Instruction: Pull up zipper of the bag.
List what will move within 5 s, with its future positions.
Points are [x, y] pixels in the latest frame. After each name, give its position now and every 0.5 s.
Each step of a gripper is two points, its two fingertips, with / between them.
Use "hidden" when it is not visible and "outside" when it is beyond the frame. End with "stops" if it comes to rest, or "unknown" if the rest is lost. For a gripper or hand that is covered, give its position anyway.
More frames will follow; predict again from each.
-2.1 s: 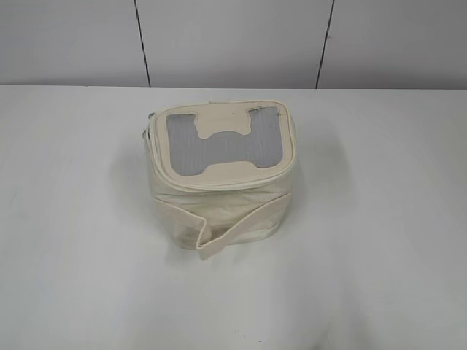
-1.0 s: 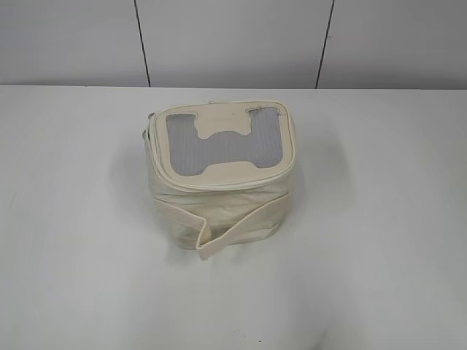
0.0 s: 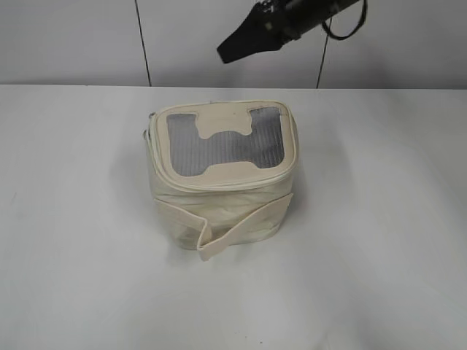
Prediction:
metal ring zipper pull: [147, 131] [146, 129] [146, 128] [146, 128] [146, 128] [146, 128] [146, 128] [142, 126] [134, 127] [126, 143] [143, 187]
robot's left gripper: outside outside outside [63, 51]/[73, 50] [100, 108]/[109, 121] [128, 122]/[137, 141] [143, 126]/[152, 145] [154, 140]/[155, 140] [126, 142]/[126, 142] [107, 161]/[107, 161] [127, 208]/[127, 209]
robot's right gripper: [220, 56]/[226, 52] [179, 106]/[186, 100] [188, 114]/[189, 113] [188, 114]/[189, 113] [188, 113]/[189, 113] [187, 113]/[188, 112] [187, 113]/[188, 112] [186, 114]/[187, 113] [188, 113]/[189, 113] [186, 111]/[187, 111] [187, 105]/[189, 106]

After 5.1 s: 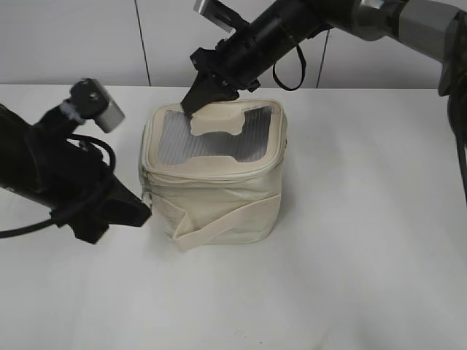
metal ring zipper pull: [147, 195] [200, 204] [232, 205] [219, 206] [221, 206] stops
robot's left gripper: [142, 217]/[142, 217] [246, 223]/[246, 224] [232, 220]/[242, 238] [136, 109]/[149, 117] [214, 55]/[225, 60] [242, 97]/[251, 108] [240, 105]/[243, 109] stops
robot's right gripper: [187, 106]/[189, 106] [189, 106]/[191, 106] [201, 88]/[214, 92] [285, 46]/[293, 52] [332, 122]/[348, 125] [319, 133]/[343, 135] [318, 131]/[341, 132] [299, 153]/[320, 148] [283, 149]/[302, 144] [286, 137]/[286, 136] [284, 159]/[291, 155]

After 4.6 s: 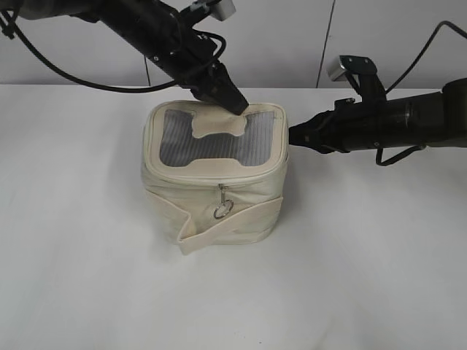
metal ring zipper pull: [223, 203] [223, 204] [223, 204] [223, 204] [223, 203] [225, 203] [227, 202] [229, 193] [219, 194] [213, 195] [212, 195]
metal ring zipper pull: [288, 139] [288, 139] [288, 139] [288, 139] [290, 141] [296, 151] [294, 175] [237, 196] [226, 195] stops
robot's left gripper: [241, 108]/[242, 109] [241, 108]/[242, 109] [240, 108]/[241, 109] [240, 108]/[241, 109] [240, 108]/[241, 109] [240, 108]/[241, 109] [239, 107]/[241, 107] [242, 104]/[244, 105] [244, 104]/[248, 104] [219, 54]/[230, 54] [84, 69]/[101, 72]
robot's right gripper: [286, 137]/[286, 137] [282, 162]/[292, 158] [278, 162]/[291, 157] [273, 140]/[286, 135] [279, 145]/[280, 145] [295, 168]/[296, 168] [302, 207]/[303, 206] [229, 222]/[230, 222] [188, 220]/[193, 218] [266, 228]/[295, 221] [435, 285]/[465, 262]

